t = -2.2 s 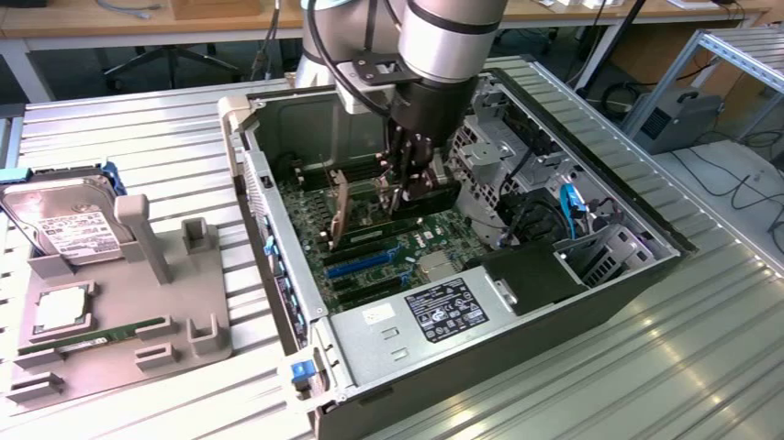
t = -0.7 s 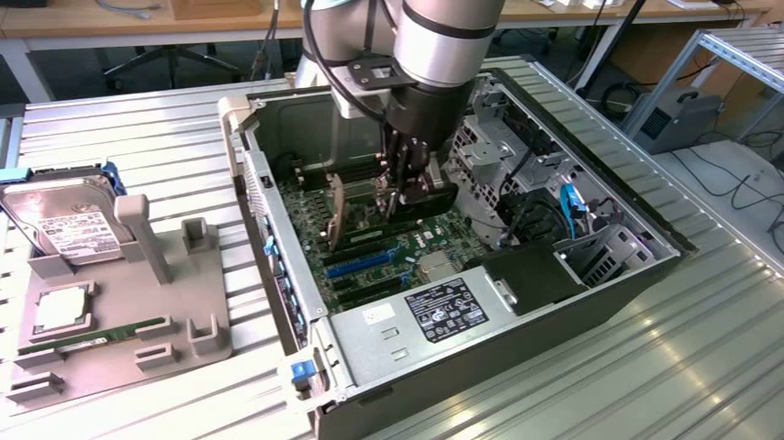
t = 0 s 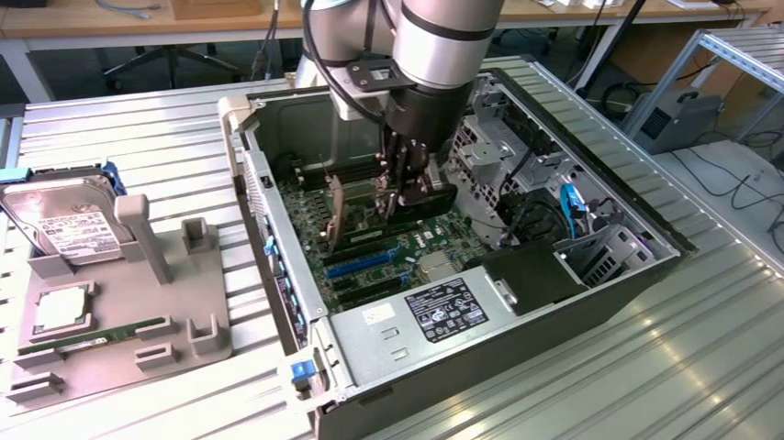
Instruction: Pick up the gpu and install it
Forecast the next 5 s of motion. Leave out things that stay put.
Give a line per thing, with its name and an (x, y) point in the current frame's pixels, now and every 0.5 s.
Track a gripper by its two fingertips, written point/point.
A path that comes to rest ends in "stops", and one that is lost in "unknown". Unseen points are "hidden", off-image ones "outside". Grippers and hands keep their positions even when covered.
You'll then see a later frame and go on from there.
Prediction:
graphics card: (392, 210) (391, 211) (390, 212) (389, 213) (387, 213) (386, 214) (385, 215) (383, 216) (381, 218) stops
gripper: (393, 200)/(399, 211) (392, 201)/(398, 211) (391, 201)/(396, 212) (389, 203)/(394, 214) (388, 203)/(394, 214) (388, 204)/(393, 215) (387, 204)/(392, 215) (385, 205)/(390, 216) (382, 206)/(387, 217) (379, 208)/(384, 219) (377, 210)/(382, 221)

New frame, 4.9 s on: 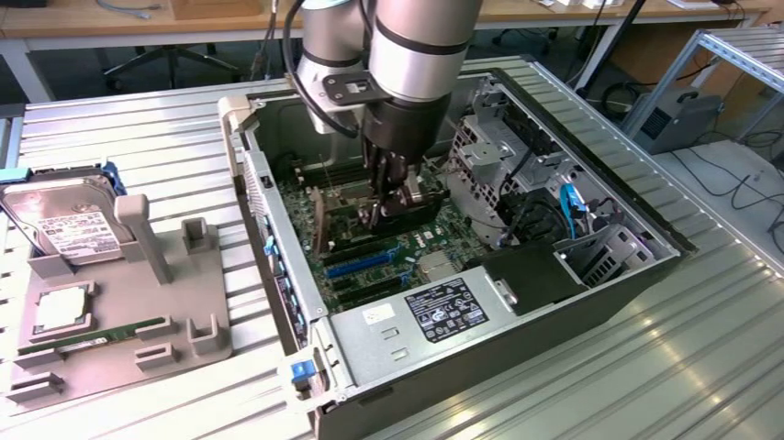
graphics card: (377, 221) (375, 224) (373, 227) (371, 230) (368, 233) (366, 235) (363, 238) (360, 241) (358, 246) stops
gripper: (377, 209)/(382, 221) (375, 214)/(380, 225) (372, 218)/(377, 230) (370, 222)/(375, 233) (369, 227)/(374, 238) (365, 231)/(370, 242) (362, 233)/(367, 244) (360, 235)/(365, 246) (357, 239)/(362, 250) stops

